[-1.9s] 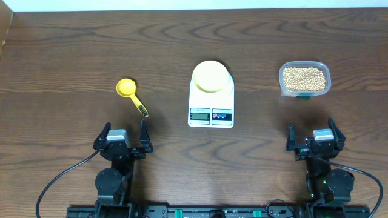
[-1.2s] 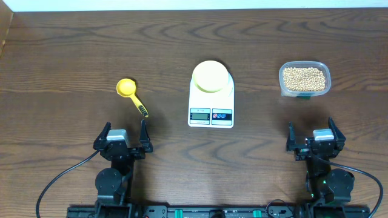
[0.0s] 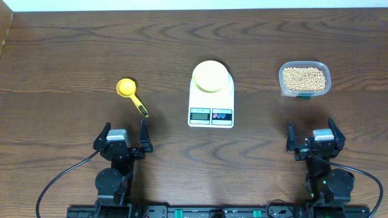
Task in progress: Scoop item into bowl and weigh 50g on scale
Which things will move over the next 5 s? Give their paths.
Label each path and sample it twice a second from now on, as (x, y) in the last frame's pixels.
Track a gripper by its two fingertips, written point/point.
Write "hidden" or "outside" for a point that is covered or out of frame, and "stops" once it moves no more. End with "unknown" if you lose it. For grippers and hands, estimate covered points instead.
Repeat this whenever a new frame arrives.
robot's left gripper: (110, 123)/(143, 122) (107, 123)/(140, 121) (99, 121)/(133, 116) (82, 91)/(119, 84) (72, 50)/(107, 43) (87, 57)/(118, 51) (91, 58)/(121, 51) (87, 66)/(116, 59) (95, 77)/(117, 69) (102, 81)/(120, 74) (103, 82)/(121, 75)

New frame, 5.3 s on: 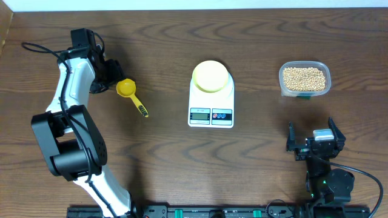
yellow measuring scoop: (131, 95) (131, 95) (131, 95) (131, 95) (131, 92) (131, 79) (137, 62) (153, 47) (177, 39) (192, 41) (208, 43)
robot's left gripper: (104, 84)/(121, 76) (109, 96)/(126, 89) (114, 91)/(125, 87) (118, 92)/(125, 89) (121, 91)/(122, 90) (113, 73)/(114, 73) (125, 60)/(126, 60) (143, 45)/(144, 45) (171, 38)/(171, 37) (192, 40)/(192, 39) (201, 46)/(201, 45)
robot's right gripper: (291, 123)/(327, 119) (291, 123)/(327, 119) (291, 123)/(327, 119) (291, 123)/(327, 119) (291, 123)/(327, 119) (291, 123)/(327, 119) (286, 121)/(322, 113) (272, 104)/(303, 88) (244, 63)/(261, 45) (220, 70)/(230, 48) (226, 49)/(236, 43)

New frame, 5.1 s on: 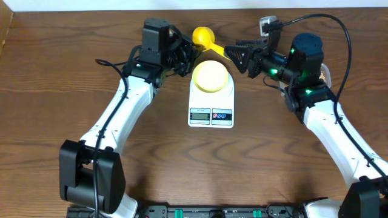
yellow measuring scoop: (211, 43) (220, 47) (221, 47) (220, 47) (220, 47) (228, 46) (245, 47) (260, 47) (269, 45) stops
robot's left gripper: (204, 47)/(204, 46) (212, 51)/(212, 50) (213, 52)/(214, 51) (213, 52)/(214, 51) (213, 51)/(213, 50) (210, 57)/(215, 43) (191, 50)/(204, 37) (180, 56)/(198, 53) (206, 90)/(223, 96) (216, 111)/(234, 125) (217, 111)/(235, 127)
robot's right gripper: (226, 49)/(234, 44) (225, 50)/(230, 48) (226, 51)/(229, 50) (222, 53)/(224, 53) (223, 53)/(223, 53) (226, 52)/(226, 52) (247, 54)/(247, 54) (261, 46)/(261, 46) (269, 49)/(269, 49) stops

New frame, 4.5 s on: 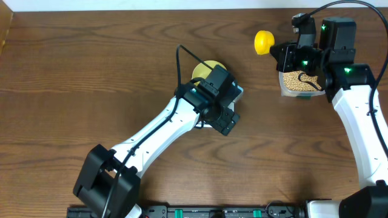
robot's left gripper: (216, 111)/(234, 125) (217, 111)/(235, 127) (217, 112)/(233, 129) (217, 114)/(232, 131) (220, 117)/(234, 136) (219, 113)/(234, 132) (223, 65)/(249, 85) (163, 39)/(194, 44) (133, 31)/(164, 32) (153, 44)/(181, 48) (160, 72)/(185, 90)

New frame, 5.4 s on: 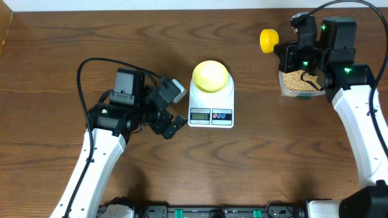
yellow measuring scoop: (275, 44) (275, 46) (275, 46) (275, 46) (275, 46) (275, 46) (275, 44) (273, 46) (283, 46) (307, 22) (318, 20)
robot's left gripper: (167, 98)/(186, 121) (168, 95)/(187, 119) (164, 88)/(183, 112) (160, 87)/(177, 113) (157, 86)/(173, 113) (160, 90)/(174, 118) (160, 90)/(174, 118) (160, 90)/(174, 118) (160, 90)/(174, 118) (155, 89)/(170, 117) (155, 89)/(170, 117)
robot's right gripper: (275, 48)/(275, 48) (275, 49)/(275, 49) (275, 50)/(275, 50) (275, 50)/(275, 50) (275, 50)/(275, 50) (275, 50)/(275, 50) (275, 47)/(275, 47) (272, 49)/(272, 49) (285, 44)/(285, 44) (313, 14)/(313, 14) (320, 24)/(320, 24)

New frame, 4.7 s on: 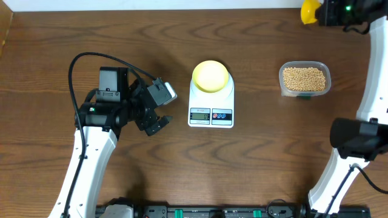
yellow measuring scoop: (317, 12) (318, 26) (318, 27) (318, 38) (322, 46) (324, 56) (323, 62) (322, 66) (321, 70) (314, 76) (309, 78)
robot's right gripper: (319, 14)/(319, 14) (320, 26)/(320, 26) (318, 28)/(318, 28) (320, 37)/(320, 37) (323, 43)/(323, 43) (323, 59)/(323, 59) (327, 55)/(327, 55) (320, 65)/(320, 65) (319, 70)/(319, 70) (305, 75)/(305, 75) (305, 82)/(305, 82)

